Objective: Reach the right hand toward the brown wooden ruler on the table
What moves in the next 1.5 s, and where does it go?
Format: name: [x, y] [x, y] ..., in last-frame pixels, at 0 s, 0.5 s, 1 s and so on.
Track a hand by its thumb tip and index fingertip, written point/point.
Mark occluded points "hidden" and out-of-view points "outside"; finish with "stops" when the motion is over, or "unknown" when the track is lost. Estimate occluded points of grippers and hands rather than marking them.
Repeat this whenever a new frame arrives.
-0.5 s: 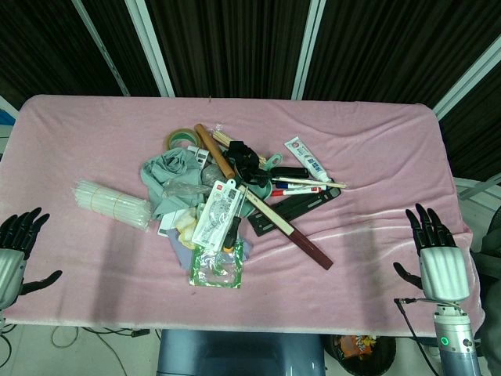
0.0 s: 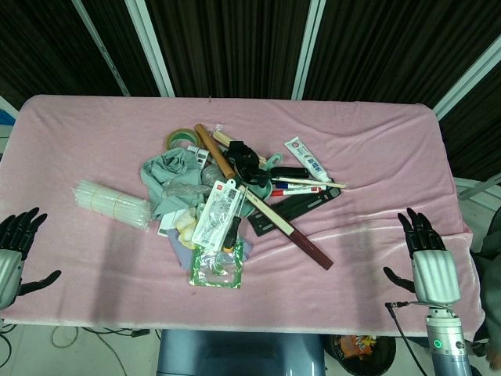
right robot hand: [384, 268]/[398, 214] [340, 267]/[350, 214] [295, 260]/[303, 211] [292, 257]/[300, 214]

